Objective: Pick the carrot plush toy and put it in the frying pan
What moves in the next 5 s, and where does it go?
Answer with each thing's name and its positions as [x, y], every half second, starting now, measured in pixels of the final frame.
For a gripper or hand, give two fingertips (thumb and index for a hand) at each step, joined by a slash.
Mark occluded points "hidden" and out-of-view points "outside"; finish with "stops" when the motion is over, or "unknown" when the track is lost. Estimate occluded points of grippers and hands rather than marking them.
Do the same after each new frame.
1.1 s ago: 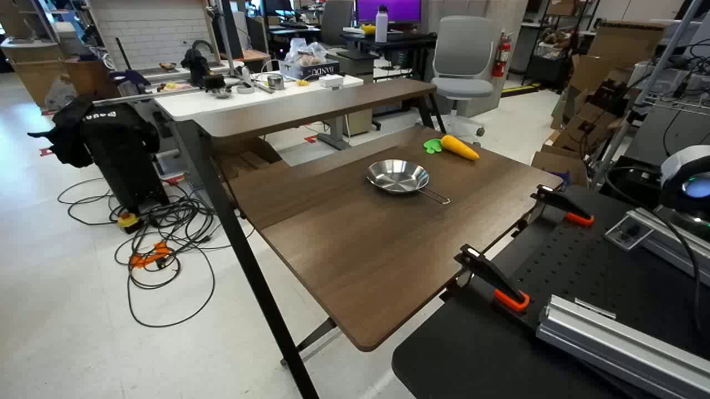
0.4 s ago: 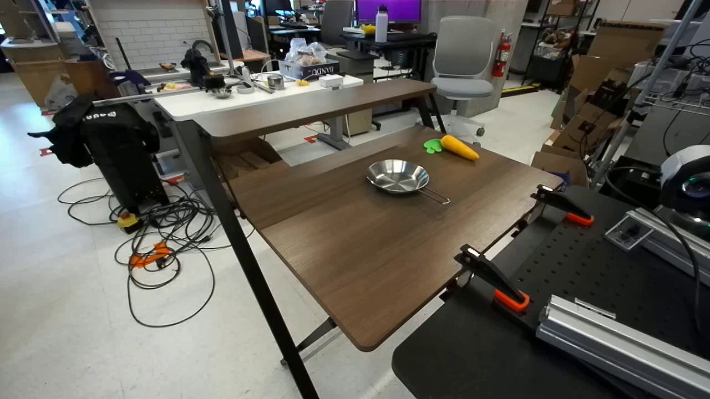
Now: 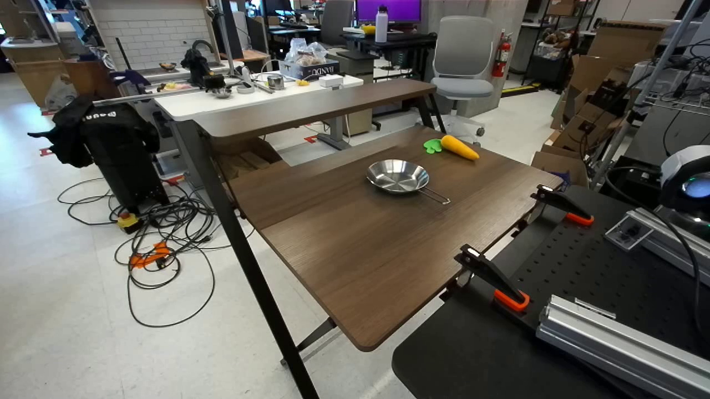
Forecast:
orange carrot plush toy: [454, 146] [454, 146] [454, 146] [454, 146] [454, 146] [454, 146] [454, 146] [454, 146] [454, 145] [437, 139] [420, 134]
human hand: outside outside outside [691, 43]/[673, 54] [675, 55]/[657, 65] [654, 69]/[636, 79] [652, 73]/[634, 83] [654, 75]/[636, 85] [657, 76]/[638, 86] [673, 59]/[655, 69] [689, 44]/[671, 54]
gripper: outside [585, 48]/[554, 51] [546, 91]/[514, 97] [520, 104]/[489, 110] [506, 108]/[478, 115] [490, 112]/[465, 120] [475, 127]/[452, 136] [464, 139]/[448, 147] [455, 145]/[451, 147] [446, 141]/[444, 142] [421, 133]/[418, 134]

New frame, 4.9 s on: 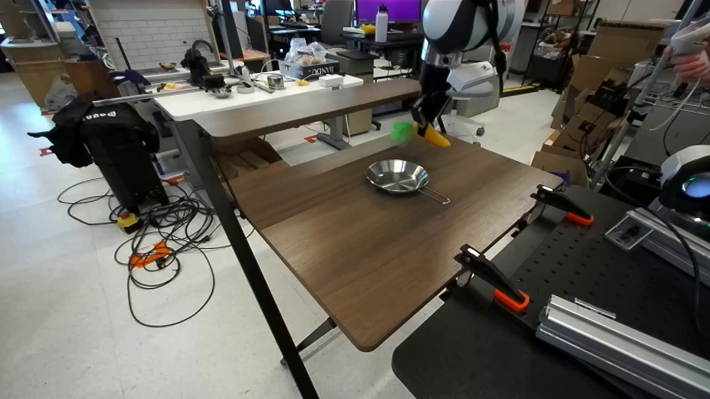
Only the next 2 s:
orange carrot plush toy: [422, 133] [410, 142] [398, 151] [394, 159] [395, 167]
gripper: [424, 133]/[422, 135] [405, 136]/[403, 137] [395, 149]/[393, 150] [395, 158]/[388, 163] [403, 146]/[385, 159]

